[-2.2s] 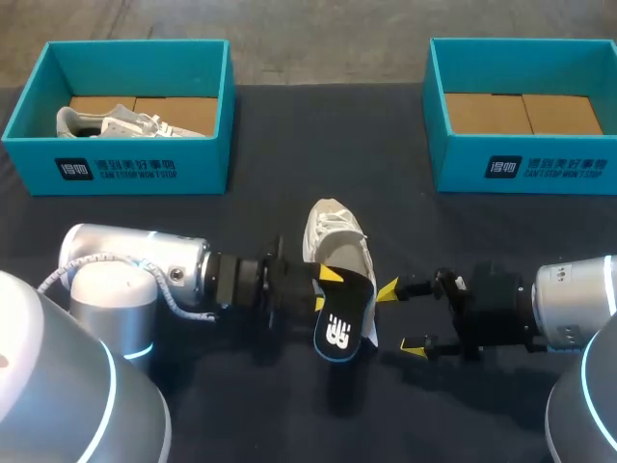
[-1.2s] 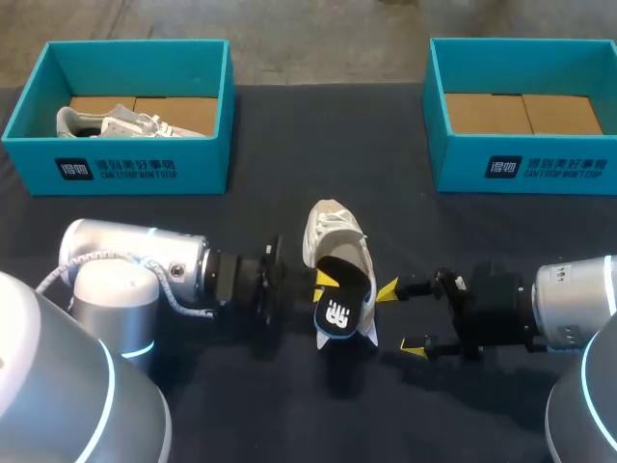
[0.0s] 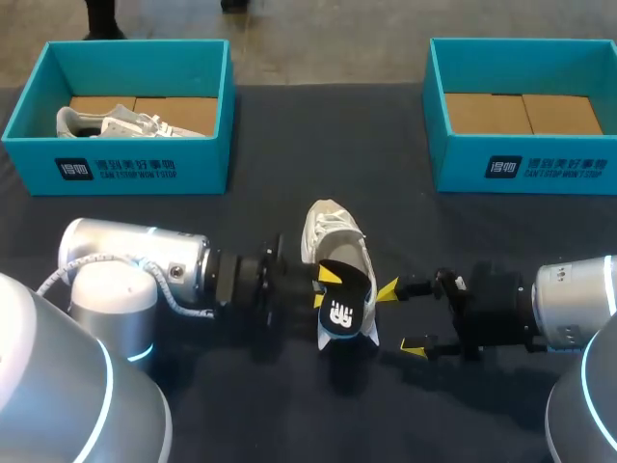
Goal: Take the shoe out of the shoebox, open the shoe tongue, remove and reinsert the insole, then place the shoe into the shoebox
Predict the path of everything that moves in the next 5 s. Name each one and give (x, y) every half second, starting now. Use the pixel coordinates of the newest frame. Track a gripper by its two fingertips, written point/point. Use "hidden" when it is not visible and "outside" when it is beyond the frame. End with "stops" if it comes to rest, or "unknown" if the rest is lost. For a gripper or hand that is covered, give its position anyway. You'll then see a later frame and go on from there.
black insole: (343, 292) (342, 287) (343, 281) (345, 275) (346, 278) (344, 277) (343, 273) stops

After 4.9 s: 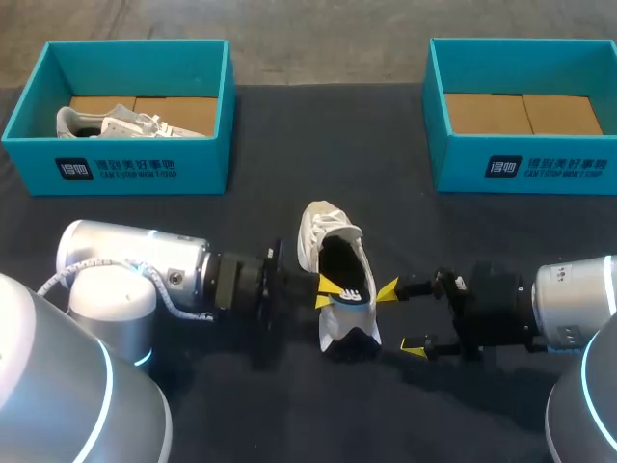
robot's left gripper: (340, 293)/(340, 296) (340, 288)/(340, 290) (345, 280)/(343, 295) (345, 284)/(342, 297) (341, 288)/(340, 290) (340, 284)/(339, 285) (345, 277)/(342, 292) (343, 285)/(342, 287) (345, 280)/(343, 287) (339, 275)/(334, 299) (328, 267)/(321, 288)

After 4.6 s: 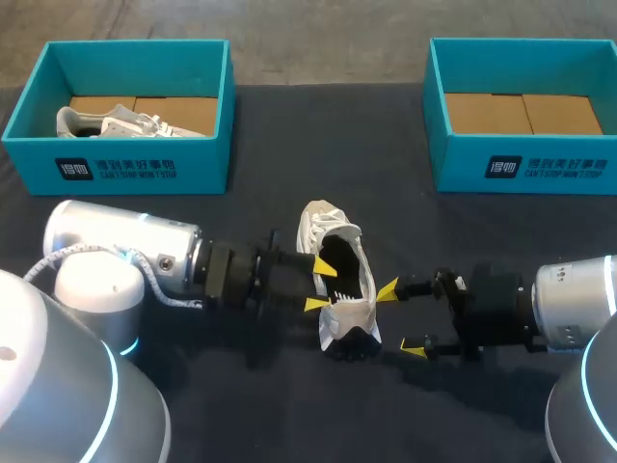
robot's left gripper: (336, 275)/(330, 299) (328, 265)/(321, 285) (326, 268)/(326, 269) (337, 274)/(337, 274) (344, 279)/(343, 280) (346, 280)/(345, 281) (341, 284)/(340, 284) (339, 293)/(338, 293) (339, 307)/(338, 306) (344, 315)/(343, 315) (349, 304)/(348, 304)
robot's right gripper: (379, 300)/(401, 342) (379, 300)/(401, 342) (379, 299)/(402, 341) (388, 299)/(415, 338) (421, 297)/(452, 334) (460, 295)/(493, 331) (497, 280)/(531, 318) (512, 277)/(546, 316) stops

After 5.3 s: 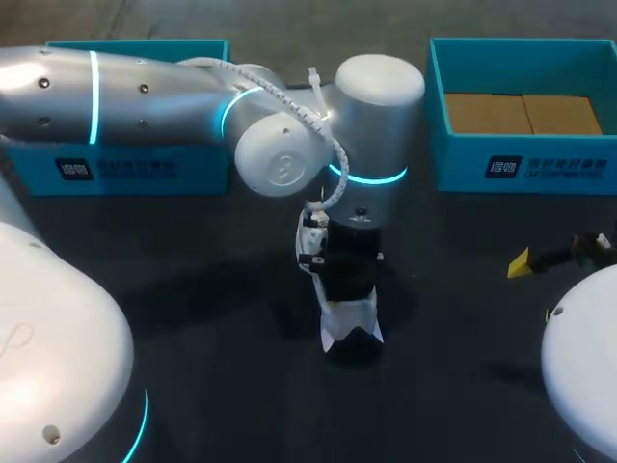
robot's left gripper: (339, 308)/(338, 308) (341, 323)/(341, 322) (353, 310)/(353, 310) (358, 305)/(357, 305) (359, 305)/(359, 305) (365, 283)/(350, 284) (362, 270)/(337, 274) (356, 268)/(332, 272) (350, 281)/(348, 281) (356, 280)/(347, 281) (361, 272)/(335, 275)

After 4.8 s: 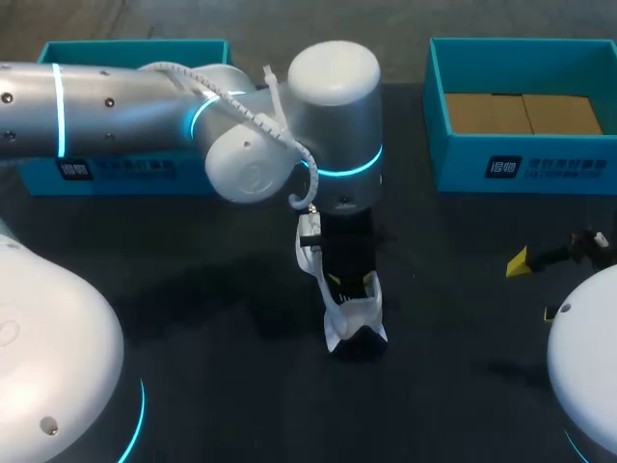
robot's left gripper: (360, 276)/(341, 278) (361, 268)/(324, 273) (363, 261)/(312, 269) (360, 252)/(309, 261) (360, 242)/(309, 253) (357, 224)/(305, 237) (345, 226)/(321, 232) (343, 238)/(327, 242) (348, 262)/(336, 264) stops

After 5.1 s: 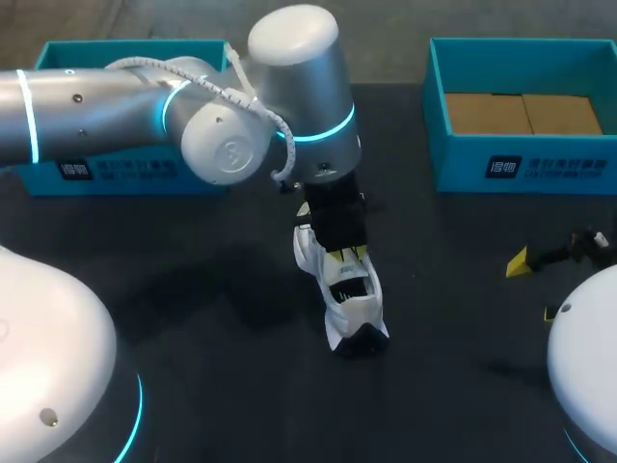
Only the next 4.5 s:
robot's left gripper: (356, 254)/(343, 257) (353, 237)/(330, 244) (360, 216)/(309, 247) (352, 214)/(301, 245) (351, 230)/(316, 274) (335, 227)/(328, 276) (337, 251)/(348, 300) (342, 271)/(354, 316) (351, 287)/(364, 329) (355, 304)/(366, 346)

